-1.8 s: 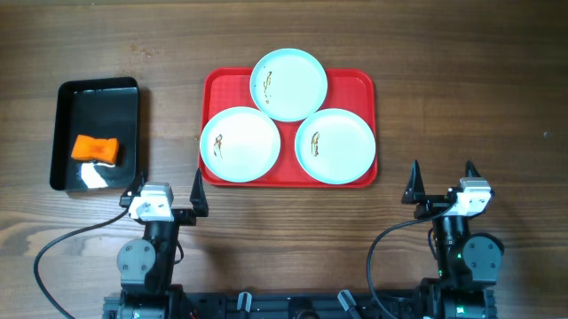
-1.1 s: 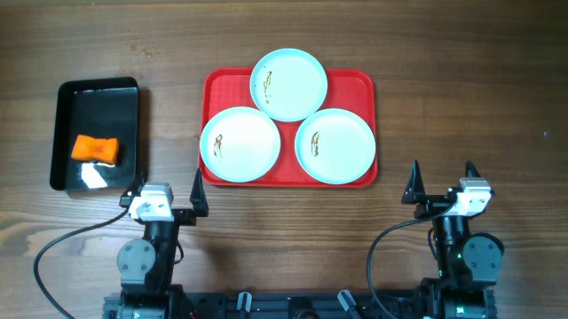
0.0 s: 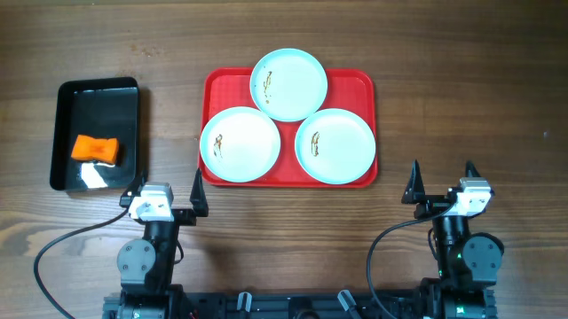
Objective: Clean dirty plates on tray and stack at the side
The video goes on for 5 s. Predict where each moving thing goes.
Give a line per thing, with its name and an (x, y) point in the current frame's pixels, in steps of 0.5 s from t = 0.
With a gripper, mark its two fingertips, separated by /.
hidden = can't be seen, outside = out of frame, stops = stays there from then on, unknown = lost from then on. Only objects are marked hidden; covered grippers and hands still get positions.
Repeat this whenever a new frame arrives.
robot's left gripper: (148, 168)/(196, 169) (148, 168)/(196, 169) (148, 168)/(196, 169) (148, 168)/(196, 169) (148, 168)/(196, 169) (148, 168)/(196, 169) (148, 168)/(196, 169) (162, 163)/(209, 170) (226, 190)/(250, 244) (216, 173)/(241, 209) (167, 149)/(208, 140)

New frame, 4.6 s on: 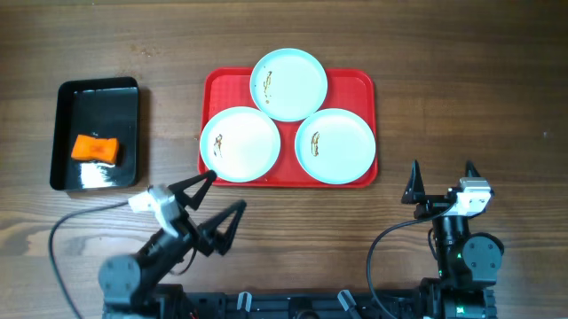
orange sponge: (95, 149) (95, 149) (95, 149) (95, 149) (95, 149) (96, 149) (97, 149) (99, 148) (100, 146) (100, 142) (91, 123)
robot's left gripper: (213, 172)/(240, 198) (167, 148)/(207, 136) (98, 130)/(127, 91) (73, 161)/(88, 119) (86, 161)/(96, 135) (95, 160)/(100, 148) (91, 172)/(106, 136) (108, 151)/(108, 151) (105, 140)/(105, 140) (86, 114)/(86, 114) (84, 117)/(84, 116)

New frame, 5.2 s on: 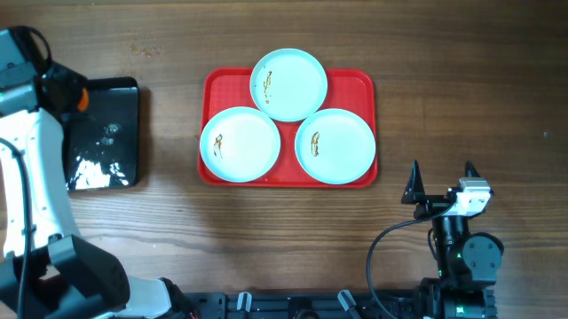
orange sponge: (74, 92) (83, 90) (167, 91) (219, 126) (234, 127) (234, 133) (233, 138) (231, 140) (230, 143) (231, 143) (238, 145)
robot's left gripper: (73, 94)/(73, 94) (94, 111)/(94, 111) (174, 94)/(174, 94) (224, 122)/(224, 122) (241, 123)/(241, 123) (238, 126)/(238, 126) (236, 136)/(236, 136) stops
robot's right gripper: (416, 162)/(465, 162) (416, 162)/(465, 162) (417, 160)/(467, 160) (404, 170)/(416, 157) (359, 154)/(373, 152) (321, 124)/(344, 124) (272, 146)/(303, 147) (272, 131)/(286, 131) (271, 137)/(284, 136) (274, 143)/(278, 142) (279, 143)/(280, 143)

